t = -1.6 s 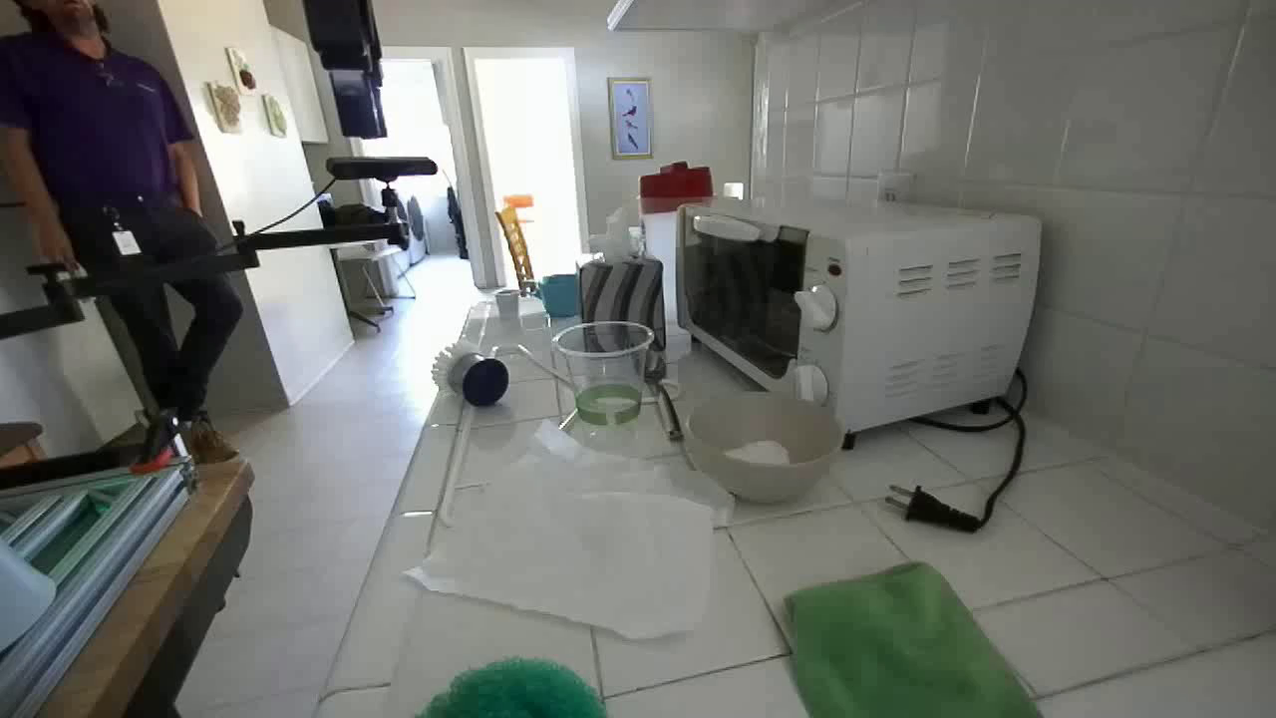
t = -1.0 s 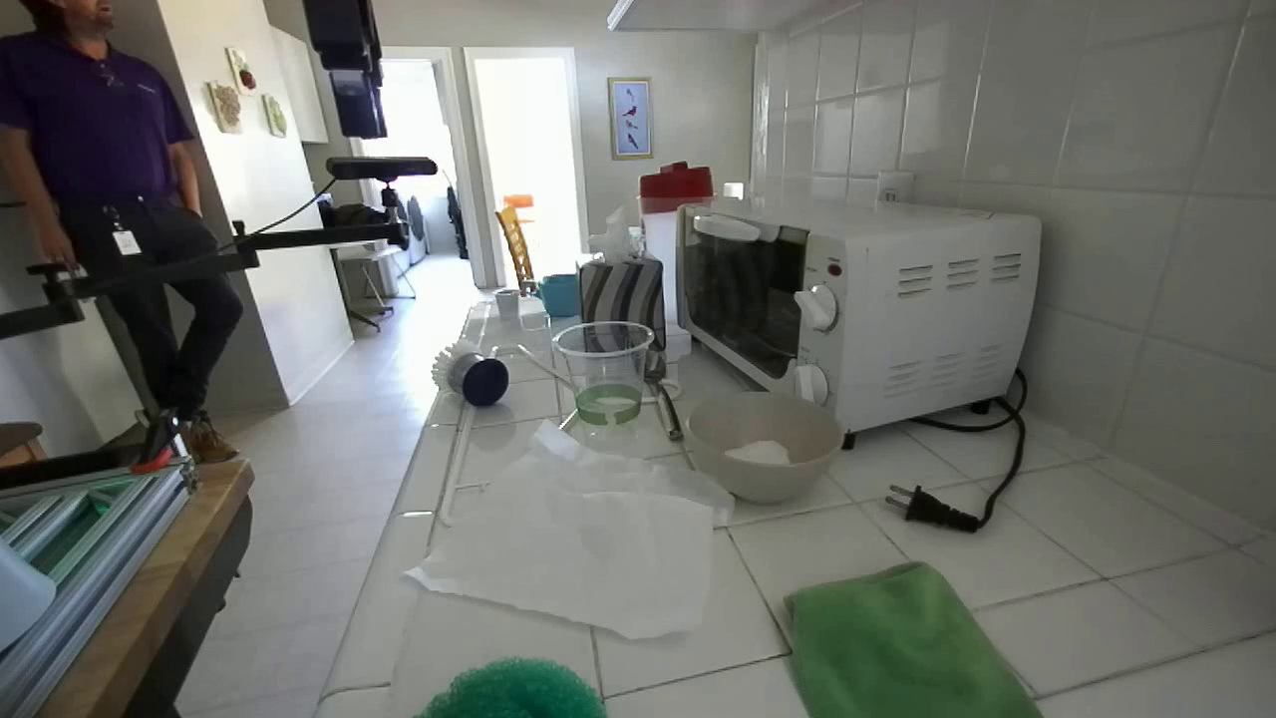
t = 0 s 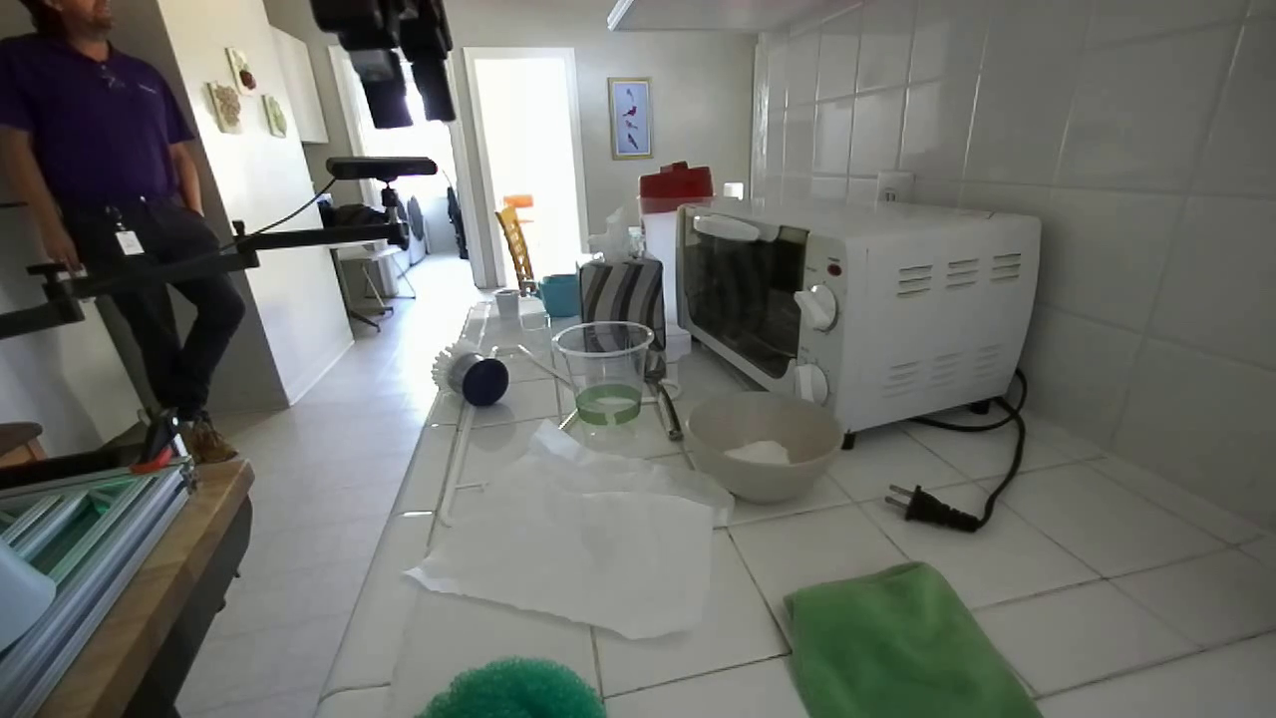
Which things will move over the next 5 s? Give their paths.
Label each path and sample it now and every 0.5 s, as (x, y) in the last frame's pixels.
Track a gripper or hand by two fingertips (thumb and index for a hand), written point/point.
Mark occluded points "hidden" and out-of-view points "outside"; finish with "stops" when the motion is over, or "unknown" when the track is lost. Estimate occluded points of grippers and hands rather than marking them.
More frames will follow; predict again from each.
gripper: (399, 128)/(440, 124) (485, 146)/(510, 139) (623, 216)/(616, 192) (626, 284)/(619, 251) (623, 301)/(615, 267) (597, 337)/(588, 300) (601, 371)/(589, 331) (637, 380)/(618, 342) (637, 390)/(616, 352) (630, 391)/(621, 376) (629, 377)/(628, 375)

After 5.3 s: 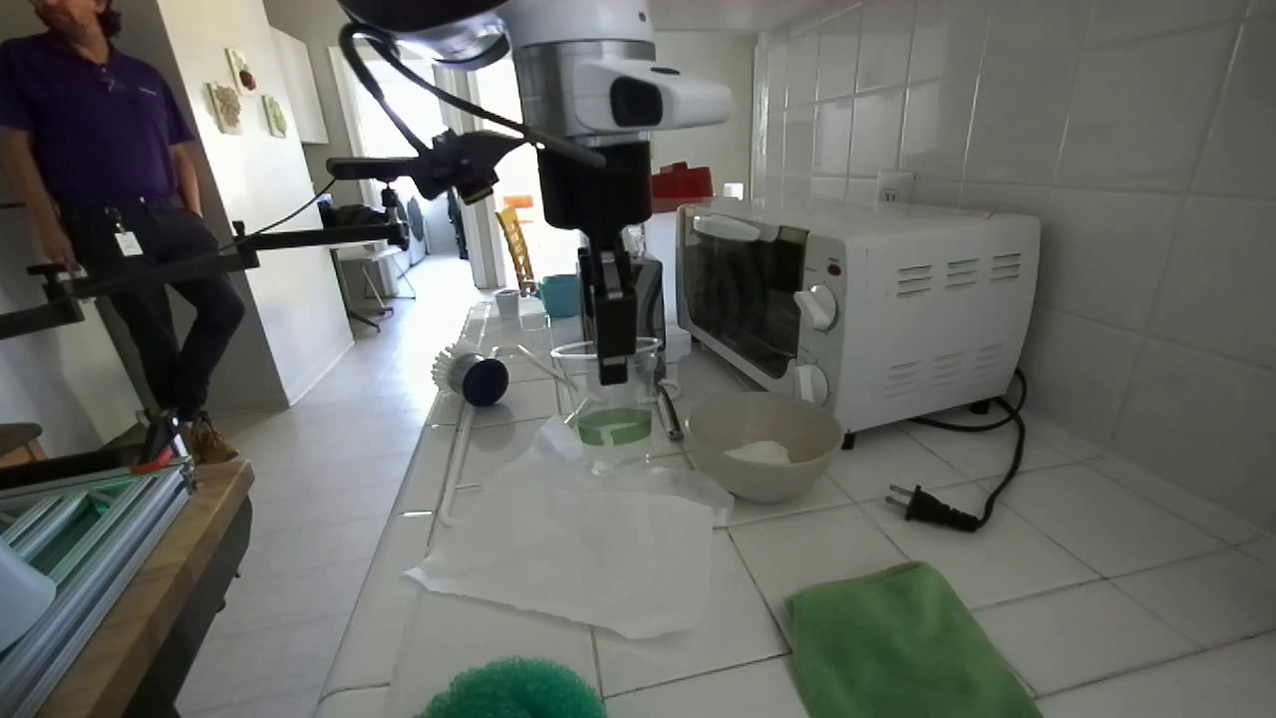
clear plastic cup with green band: (610, 399) (560, 416) (540, 438) (519, 451) (496, 457) (476, 473) (463, 493) stops
white paper sheet: (578, 533) (558, 546) (540, 584) (531, 601) stops
gripper: (616, 387)/(615, 384) (548, 417)/(549, 413) (508, 449)/(512, 443) (472, 461)/(477, 454) (438, 468)/(444, 462) (428, 479)/(453, 454) (393, 499)/(474, 419) (252, 449)/(386, 367) (291, 167)/(421, 147) (656, 102)/(646, 97) (675, 162)/(652, 141)

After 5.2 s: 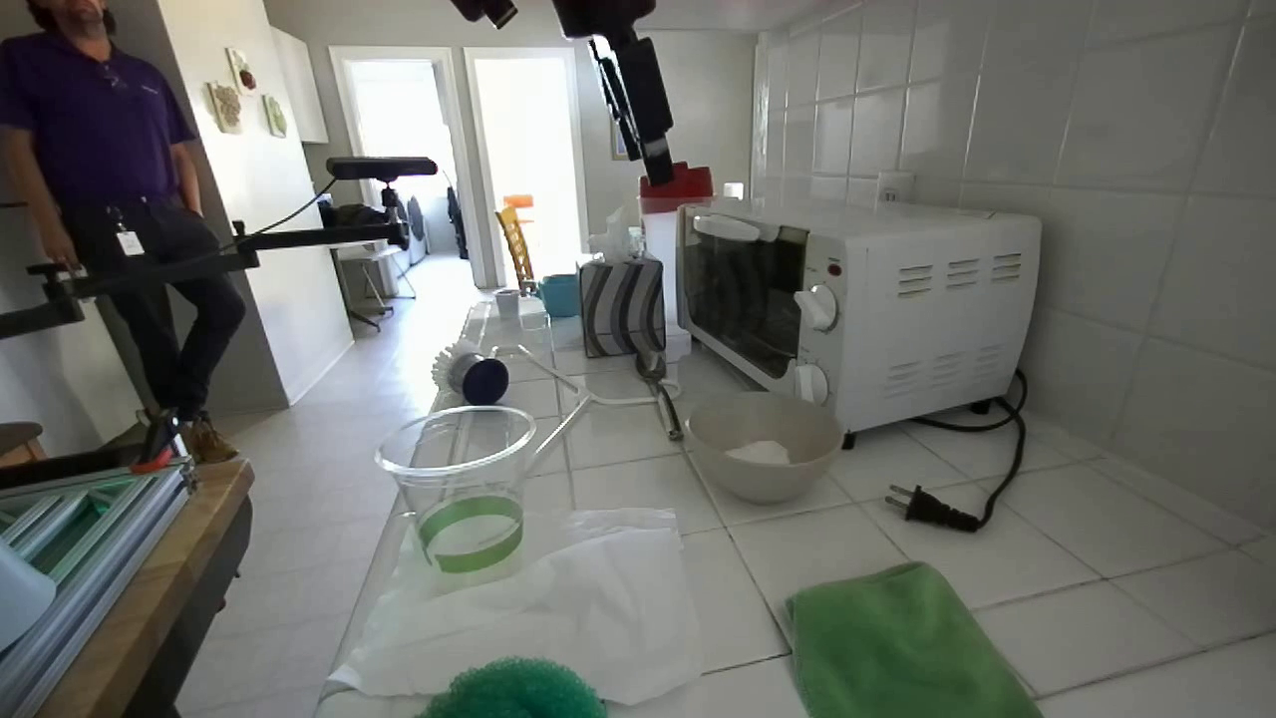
human hand on the left: (74, 259)/(70, 273) (78, 253)/(76, 266) outside (78, 261)/(78, 275) (79, 254)/(77, 268) (77, 253)/(74, 267) (45, 144)/(46, 144) (61, 205)/(61, 211) (75, 257)/(72, 270) stops
gripper: (664, 183)/(642, 161) (673, 193)/(649, 170) (697, 196)/(661, 178) (703, 221)/(665, 200) (681, 244)/(659, 230) (660, 263)/(659, 263) (657, 273)/(657, 273) (648, 282)/(648, 282) (654, 285)/(653, 285) (649, 276)/(649, 276) (644, 276)/(643, 276)

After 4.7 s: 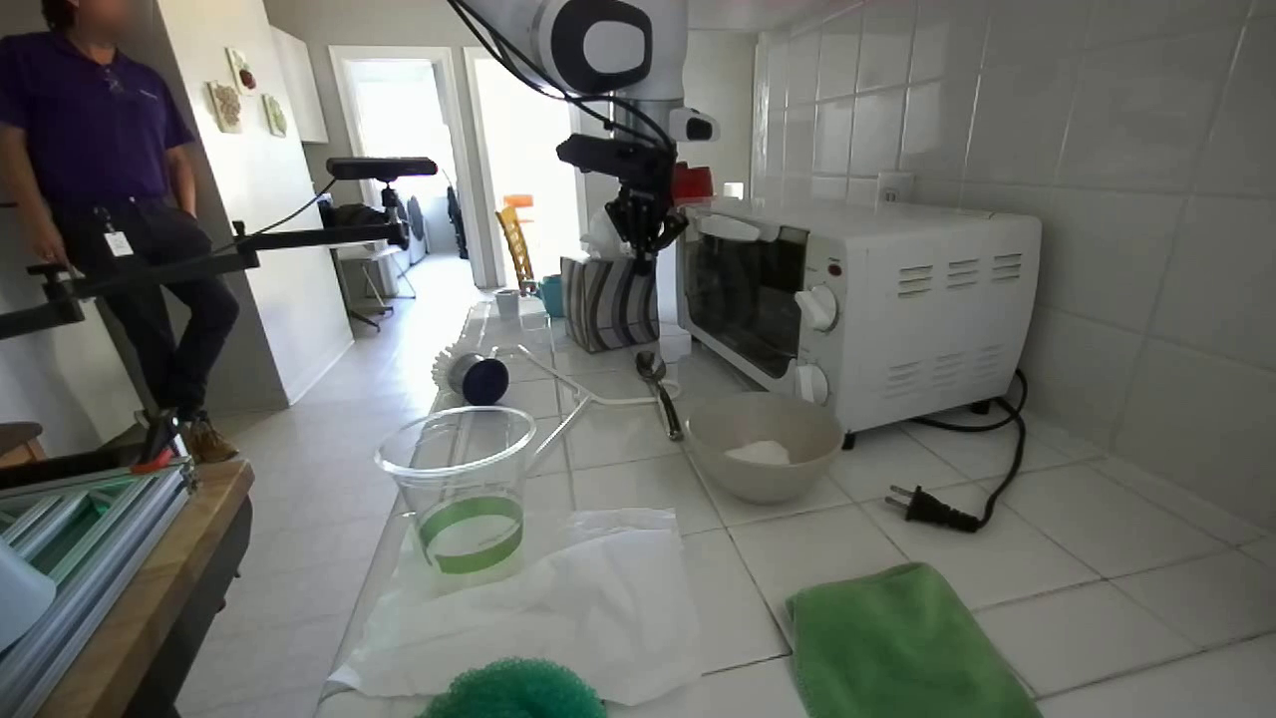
gripper: (646, 275)/(645, 275) (641, 275)/(640, 275) (633, 275)/(632, 274) (629, 274)/(628, 274) (626, 274)/(625, 274) (605, 258)/(604, 258) (578, 242)/(577, 242) (580, 244)/(568, 240) (582, 247)/(562, 239) (556, 250)/(528, 237) (549, 251)/(543, 237)

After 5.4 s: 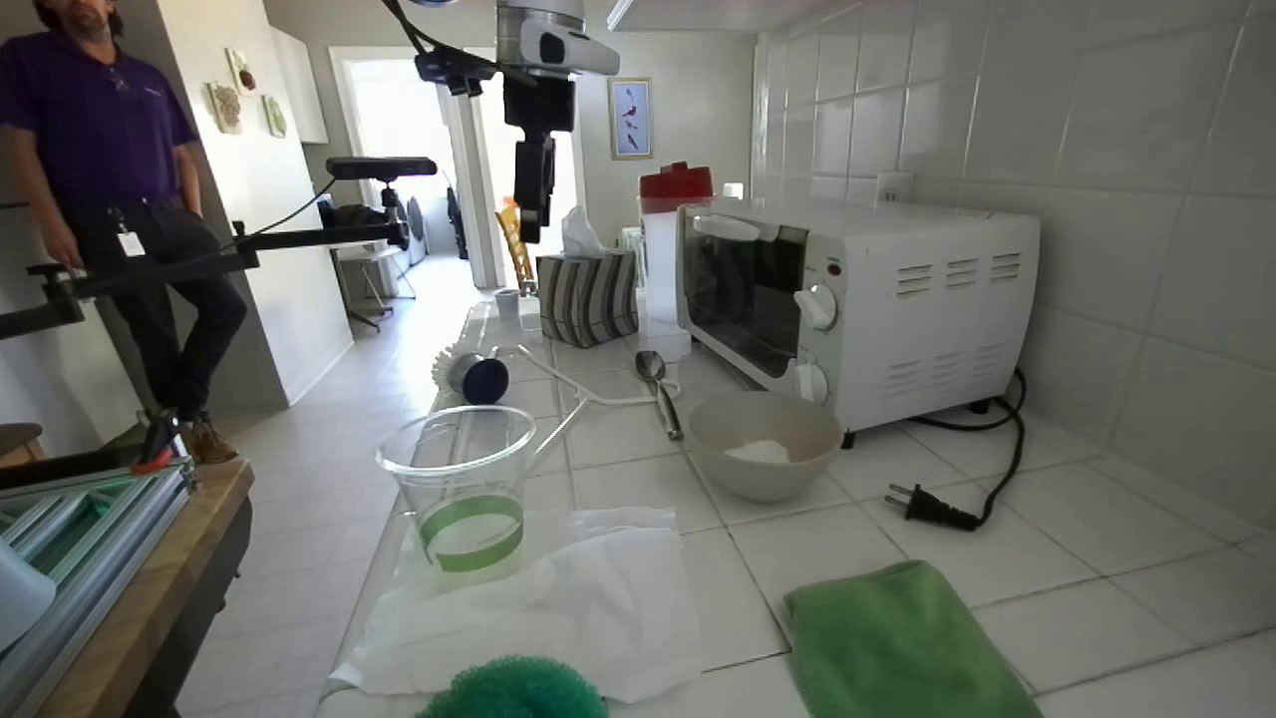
gripper: (534, 243)/(543, 228) (538, 246)/(548, 231) (581, 242)/(612, 223) (615, 238)/(660, 213) (639, 242)/(692, 212) (652, 243)/(708, 211) (658, 252)/(717, 219) (662, 265)/(724, 229) (668, 258)/(728, 218) (667, 249)/(728, 210) (672, 251)/(735, 210)

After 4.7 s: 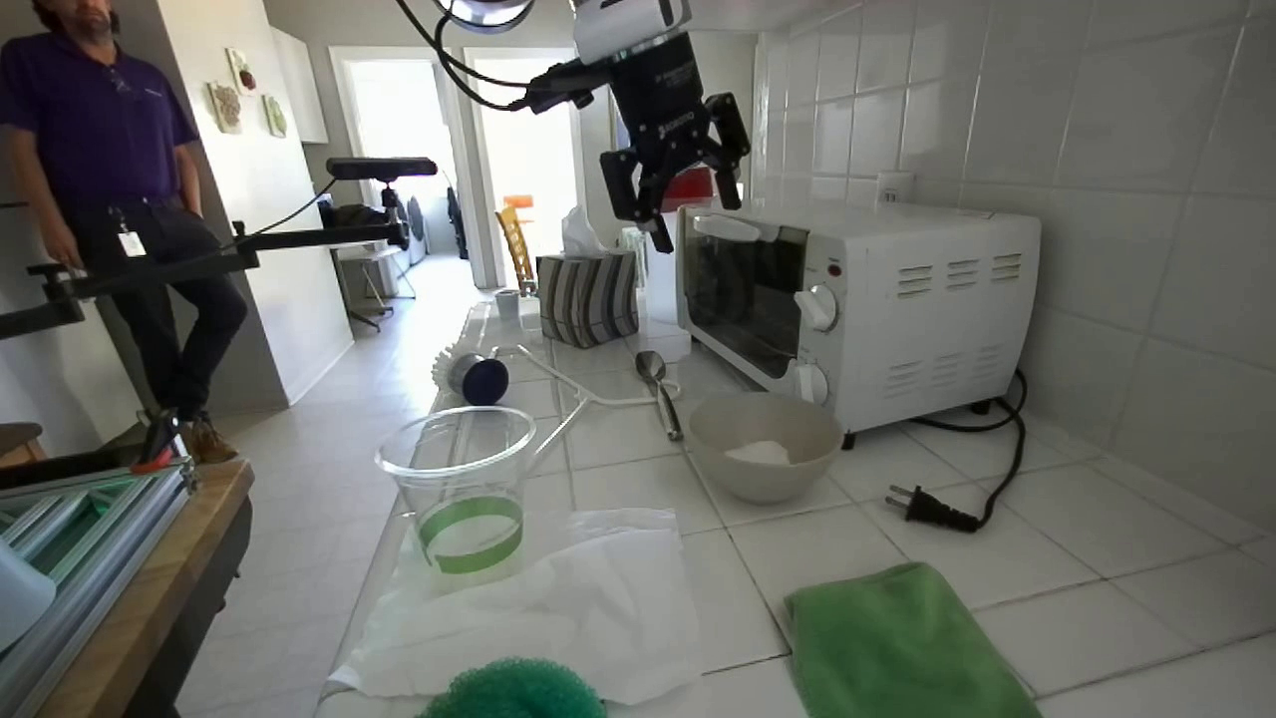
gripper: (670, 251)/(731, 210) (674, 254)/(736, 213) (682, 267)/(745, 225) (694, 269)/(757, 225) (710, 269)/(769, 223) (710, 264)/(765, 219) (698, 258)/(754, 216) (673, 250)/(730, 212) (660, 256)/(722, 219) stops

